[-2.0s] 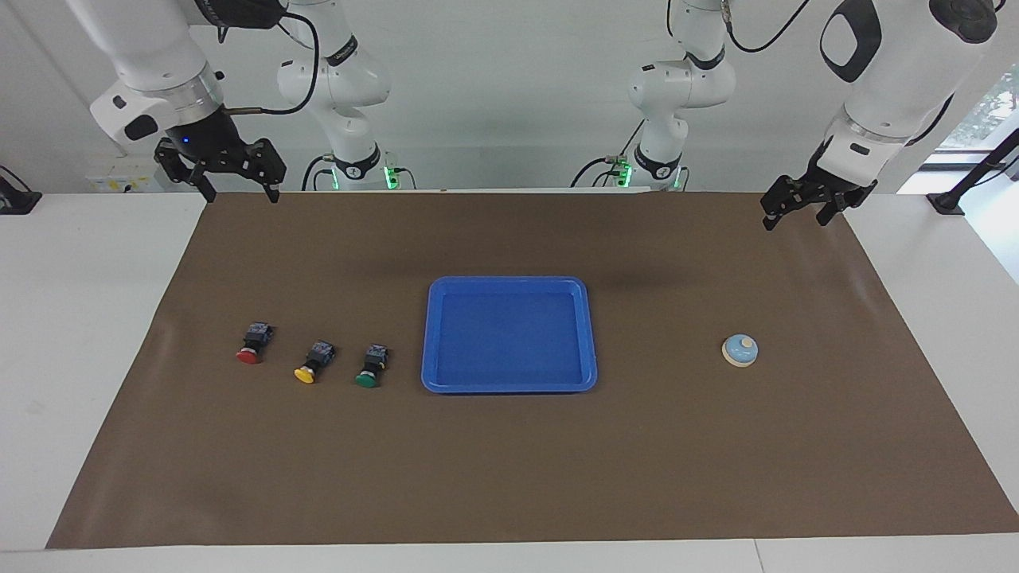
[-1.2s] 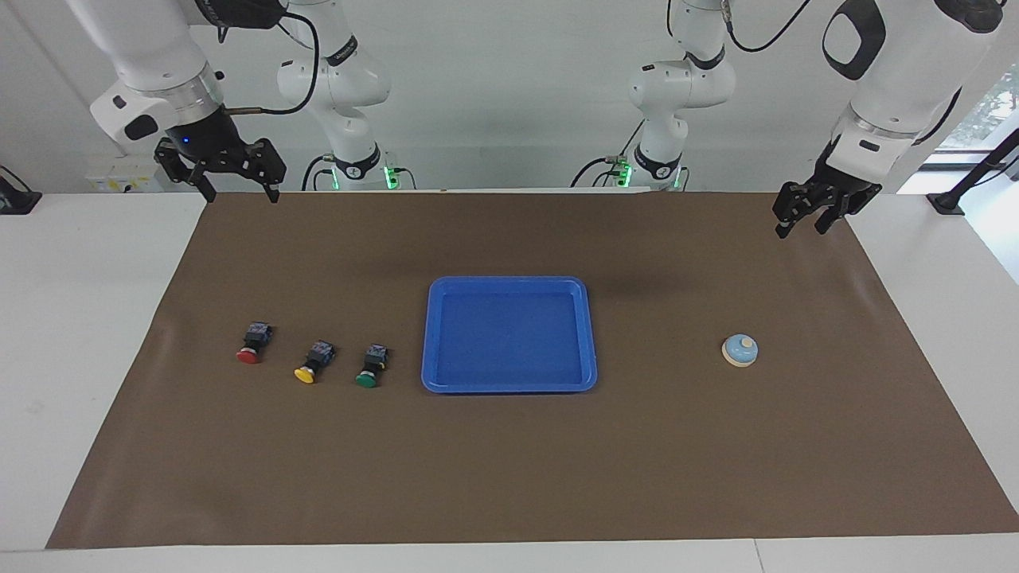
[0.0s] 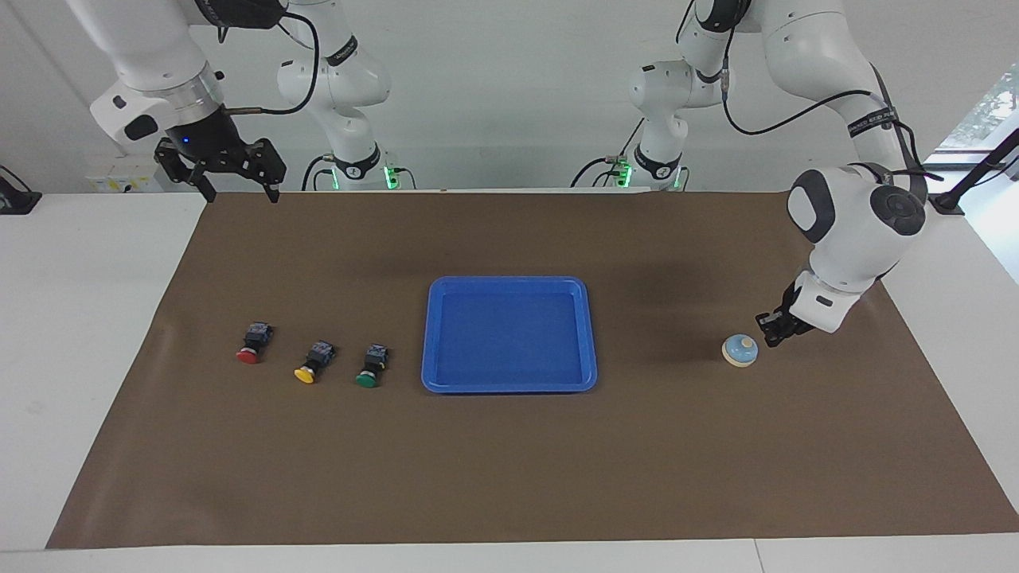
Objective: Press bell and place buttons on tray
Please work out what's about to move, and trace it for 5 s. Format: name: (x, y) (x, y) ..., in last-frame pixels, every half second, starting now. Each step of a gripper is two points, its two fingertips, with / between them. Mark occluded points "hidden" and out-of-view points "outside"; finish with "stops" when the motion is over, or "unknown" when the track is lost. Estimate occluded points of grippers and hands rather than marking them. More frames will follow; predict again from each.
robot's left gripper: (774, 341)/(775, 341) (763, 334)/(763, 334) (763, 337)/(763, 337) (758, 344)/(759, 343) (756, 348)/(756, 348) (777, 315)/(779, 314) (785, 242)/(816, 238) (776, 218)/(824, 212) (770, 213)/(818, 208) (763, 209)/(813, 207) (762, 207)/(811, 206)
robot's right gripper: (212, 197)/(272, 197) (211, 197)/(270, 198) (211, 197)/(271, 198) (212, 197)/(271, 198) (211, 197)/(271, 198) (210, 196)/(270, 197) (214, 197)/(272, 198) (255, 239)/(310, 240) (313, 300)/(363, 303) (343, 338)/(389, 343) (354, 358)/(398, 364)

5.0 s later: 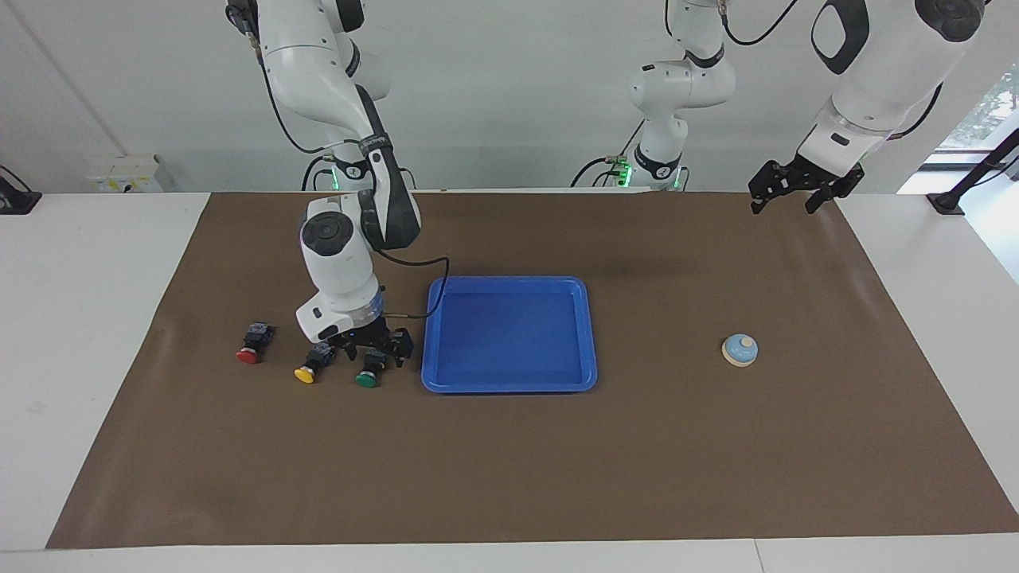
green push button: (373, 366) (373, 366) (374, 366) (373, 365) (391, 352) (442, 342) (469, 351) stops
robot's right gripper: (354, 359)/(398, 365) (356, 365)/(398, 371) (364, 369)/(390, 373) (367, 370)/(386, 373) (374, 352)/(394, 355) (447, 340)/(467, 343) (468, 361)/(486, 363) (462, 361)/(483, 364) (427, 349)/(470, 362) (335, 330)/(381, 345) (310, 336)/(351, 353)

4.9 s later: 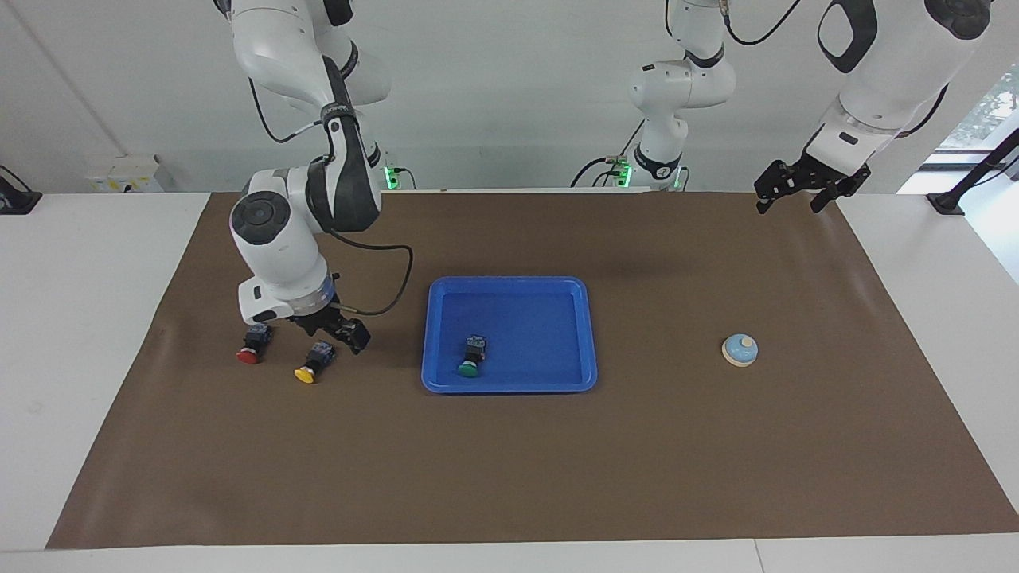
yellow push button: (314, 363) (314, 363) (314, 363) (314, 363) (334, 366) (414, 350) (494, 337) (507, 341) stops
robot's right gripper: (314, 333)/(356, 350) (306, 343)/(343, 359) (301, 352)/(338, 367) (312, 361)/(331, 369) (324, 364)/(341, 370) (401, 346)/(421, 351) (485, 333)/(504, 337) (501, 343)/(520, 346) (502, 344)/(522, 348) (482, 336)/(524, 347) (404, 331)/(448, 347)

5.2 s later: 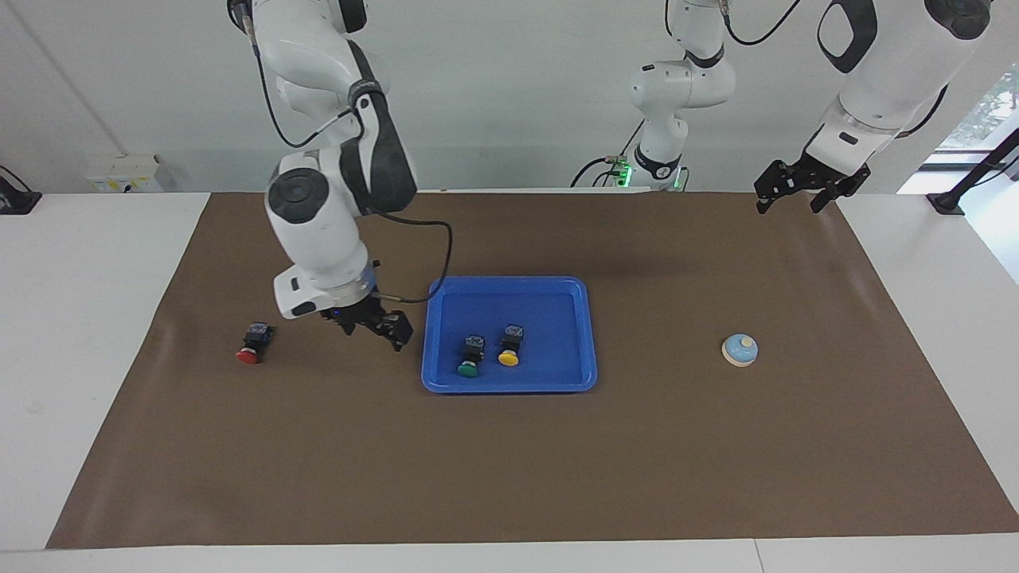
red push button: (253, 342) (253, 342) (253, 342) (253, 342) (253, 342) (260, 346) (312, 347) (410, 342) (507, 335) (542, 332) (554, 333)
robot's right gripper: (357, 332)/(402, 347) (254, 335)/(299, 348) (223, 333)/(265, 344) (231, 336)/(271, 346) (243, 338)/(270, 345) (252, 340)/(270, 345) (298, 344)/(317, 348) (403, 337)/(423, 340) (498, 333)/(518, 336) (546, 324)/(565, 325) (544, 332)/(563, 333)

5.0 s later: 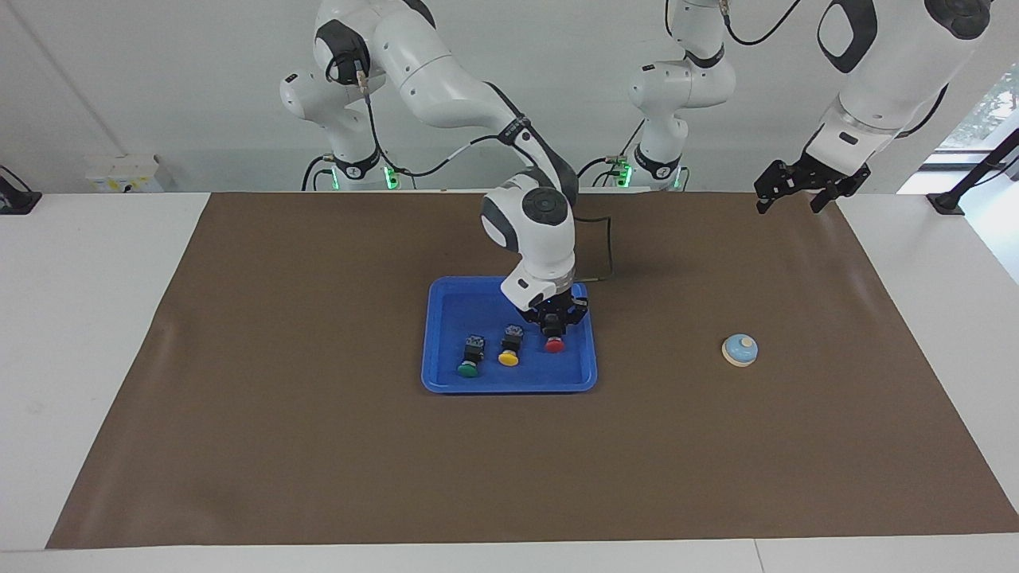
robot's left gripper: (767, 207)/(817, 205) (767, 207)/(817, 205) (767, 207)/(817, 205) (767, 207)/(817, 205) (767, 207)/(817, 205) (767, 207)/(817, 205) (775, 219)/(822, 214) (782, 285)/(791, 285) (772, 342)/(772, 342) (768, 342)/(769, 342) (761, 341)/(761, 341)
robot's right gripper: (545, 331)/(563, 332) (534, 329)/(566, 331) (500, 321)/(545, 327) (394, 296)/(442, 308) (288, 287)/(342, 287) (220, 231)/(278, 228) (197, 191)/(257, 190) stops

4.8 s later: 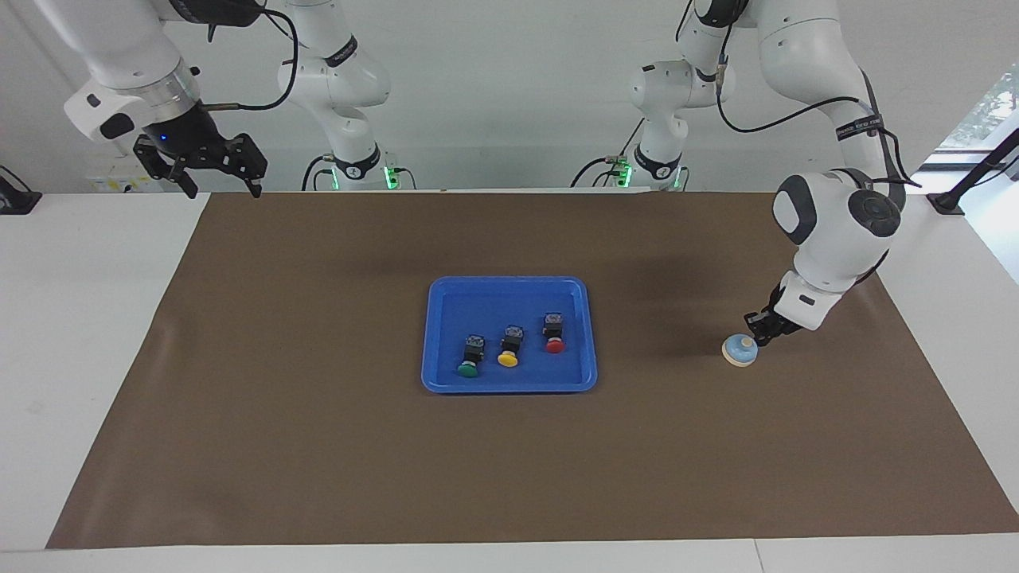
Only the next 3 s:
robot's left gripper: (764, 341)/(764, 341) (756, 343)/(757, 343) (754, 345)/(755, 345) (777, 289)/(783, 289) (768, 230)/(810, 226) (766, 208)/(816, 204) (768, 213)/(817, 209)

